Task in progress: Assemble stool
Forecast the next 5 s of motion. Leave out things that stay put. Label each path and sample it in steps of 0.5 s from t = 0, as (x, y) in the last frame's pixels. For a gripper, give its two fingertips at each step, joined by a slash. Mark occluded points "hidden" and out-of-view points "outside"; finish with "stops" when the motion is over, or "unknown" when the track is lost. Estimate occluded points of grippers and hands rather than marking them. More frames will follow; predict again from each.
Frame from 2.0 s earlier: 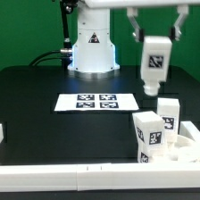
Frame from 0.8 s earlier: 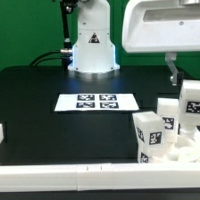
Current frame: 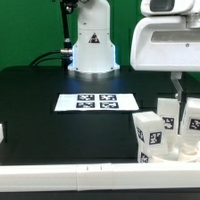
white stool leg: (194, 125) (193, 131) (194, 134) (194, 134) (194, 134) (194, 133) (192, 134) (188, 132) (189, 130) (190, 130) (189, 132)
white stool leg: (150, 136) (150, 136) (152, 137) (152, 137) (152, 137) (152, 137) (151, 137) (151, 136) (149, 135) (147, 133) (147, 132)
white stool leg: (168, 121) (167, 121) (166, 121) (166, 121) (166, 121) (166, 121) (166, 121) (167, 121) (169, 121) (173, 121) (173, 122)
gripper: (187, 101)/outside (186, 107)/outside (187, 112)/outside (180, 112)/outside (176, 122)/outside (185, 123)/outside (184, 124)/outside (181, 122)/(198, 126) (188, 122)/(194, 126) (197, 121)/(193, 125) outside/(193, 126)

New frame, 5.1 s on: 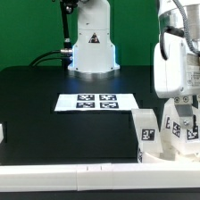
white stool leg: (188, 132) (189, 132) (189, 132) (189, 132) (189, 132) (189, 132) (189, 132) (189, 132) (191, 132) (192, 133) (193, 135)
white stool leg: (173, 122) (173, 122) (173, 122) (173, 122) (173, 122) (173, 122) (173, 122) (173, 122) (171, 121) (170, 121) (169, 121)
gripper: outside/(191, 127) outside (190, 94)/outside (169, 99)/outside (173, 102)/outside (164, 102)/outside (175, 119)/outside (174, 125)/outside (184, 126)/outside (188, 125)/outside (192, 125)/outside

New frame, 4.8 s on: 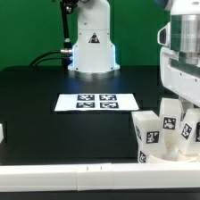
white stool leg: (192, 134) (194, 135) (194, 136) (194, 136) (193, 136) (193, 136) (193, 136) (192, 136) (191, 137) (191, 138) (188, 137)
white stool leg: (170, 121) (168, 121) stops
gripper: (191, 125)/outside (198, 126)/(198, 134) outside outside (195, 109)/outside (189, 112)/outside (189, 115)/outside (183, 120)/outside (186, 122)/outside (184, 120)/outside (180, 119)/outside

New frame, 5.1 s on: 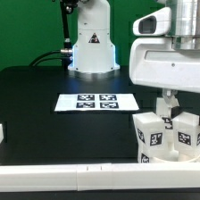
white stool leg: (187, 137) (188, 137) (189, 137) (191, 135) (181, 134) (178, 134) (179, 134) (179, 134) (181, 134) stops
round white stool seat: (170, 154) (169, 153) (168, 151) (168, 149) (163, 152) (161, 153) (161, 153) (161, 153) (161, 153) (160, 154) (159, 154)
white stool leg: (151, 136) (152, 133) (153, 129) (158, 124) (145, 132) (142, 135) (142, 135) (142, 135) (142, 135) (141, 135) (139, 135)
white stool leg: (167, 121) (170, 120) (173, 118) (178, 114) (164, 119) (160, 121) stops
gripper: (180, 119)/outside (183, 117)/(190, 122) (187, 116)/(185, 121) outside/(198, 117) outside/(198, 118) (189, 101)/outside (175, 100)/outside (169, 105)/outside (173, 118)/outside (163, 123)/outside (160, 126)/outside

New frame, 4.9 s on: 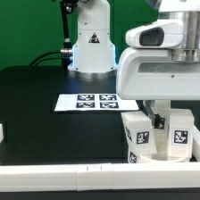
white stool leg: (181, 136) (179, 136) (178, 136) (183, 135) (186, 135) (187, 134) (188, 133) (176, 137) (168, 138) stops
round white stool seat: (159, 154) (159, 154) (158, 154) (160, 154) (165, 152) (169, 150) (169, 148) (157, 150) (149, 151) stops
white stool leg: (139, 135) (138, 135) (137, 134) (140, 134) (142, 130) (146, 127) (148, 125) (134, 127) (125, 129) stops
white stool leg: (159, 121) (159, 121) (159, 121) (160, 121) (166, 121) (174, 120) (175, 120) (163, 120) (158, 120) stops
gripper: (160, 126)/outside (164, 126)/(196, 127) (169, 125)/(191, 128) (176, 123)/(188, 128) (183, 122)/(186, 127) (195, 123)/(186, 125) (198, 123)/(187, 125) (180, 124)/(166, 121) (171, 116)/(151, 106) (173, 101)/(178, 86) (163, 95)/(198, 80)

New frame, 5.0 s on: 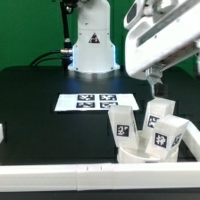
white stool leg: (166, 139) (166, 139) (166, 139) (166, 139) (166, 139) (166, 139) (166, 139) (166, 139) (166, 140) (162, 140) (156, 139)
round white stool seat: (148, 152) (148, 152) (148, 152) (148, 152) (148, 152) (148, 152) (148, 152) (148, 151) (149, 151) (154, 152) (163, 153)
white stool leg: (124, 129) (124, 129) (124, 129) (124, 129) (124, 129) (124, 129) (124, 129) (125, 128) (126, 127) (135, 125) (149, 122)
white stool leg: (157, 121) (157, 121) (157, 121) (157, 121) (157, 121) (157, 121) (157, 121) (159, 121) (162, 121) (170, 125) (183, 131)
gripper: (163, 95)/(198, 80) (157, 96)/outside (148, 91)/(198, 84) (158, 98)/outside (155, 99)/(198, 98) (167, 107)/(197, 104) (157, 118)/(190, 110) (154, 125)/(187, 117) (151, 133)/(176, 127) (152, 130)/(174, 130) (148, 130)/(170, 134)

